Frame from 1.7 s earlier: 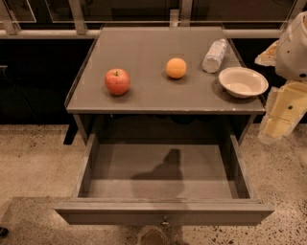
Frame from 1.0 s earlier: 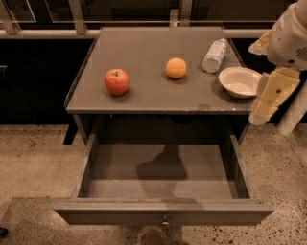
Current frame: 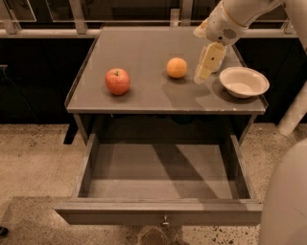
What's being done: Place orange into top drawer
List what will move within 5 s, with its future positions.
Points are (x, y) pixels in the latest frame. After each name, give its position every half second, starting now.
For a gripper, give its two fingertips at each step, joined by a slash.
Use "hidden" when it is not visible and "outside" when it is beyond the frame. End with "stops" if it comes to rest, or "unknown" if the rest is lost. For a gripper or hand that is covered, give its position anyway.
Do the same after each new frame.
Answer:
robot gripper: (198, 81)/(194, 33) (201, 83)/(200, 34) (200, 83)/(202, 36) (197, 83)/(202, 38) (192, 81)/(198, 37) (186, 78)/(192, 37) (183, 79)/(190, 40) (181, 80)/(187, 44) (177, 80)/(183, 48) (173, 80)/(178, 51) (171, 78)/(176, 54)

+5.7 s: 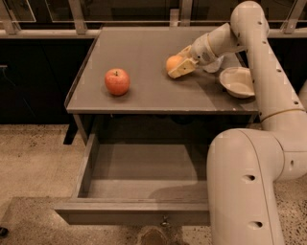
orange: (176, 66) (177, 67) (183, 66) (196, 58) (206, 56) (214, 57) (215, 57) (211, 74) (208, 94) (204, 115) (203, 126)
robot gripper: (170, 75)/(175, 57) (171, 76)/(176, 59) (177, 76)/(182, 58) (189, 68)/(194, 50) (196, 66)/(204, 47) (202, 68)/(211, 47) (203, 68)/(213, 47) (198, 83)/(209, 64) (194, 102)/(206, 83) (191, 121)/(202, 105) (189, 131)/(200, 116)

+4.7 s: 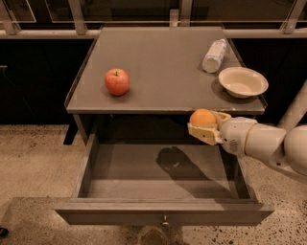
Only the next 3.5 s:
orange: (203, 122) (203, 127) (202, 133) (196, 141) (192, 149) (189, 152) (187, 153) (182, 162)
robot gripper: (189, 128)/(201, 112) (189, 133)/(200, 118) (189, 137)/(199, 125) (184, 146)/(193, 134) (181, 153)/(189, 143) (179, 156)/(187, 146) (177, 158)/(187, 146) (173, 162)/(194, 148)

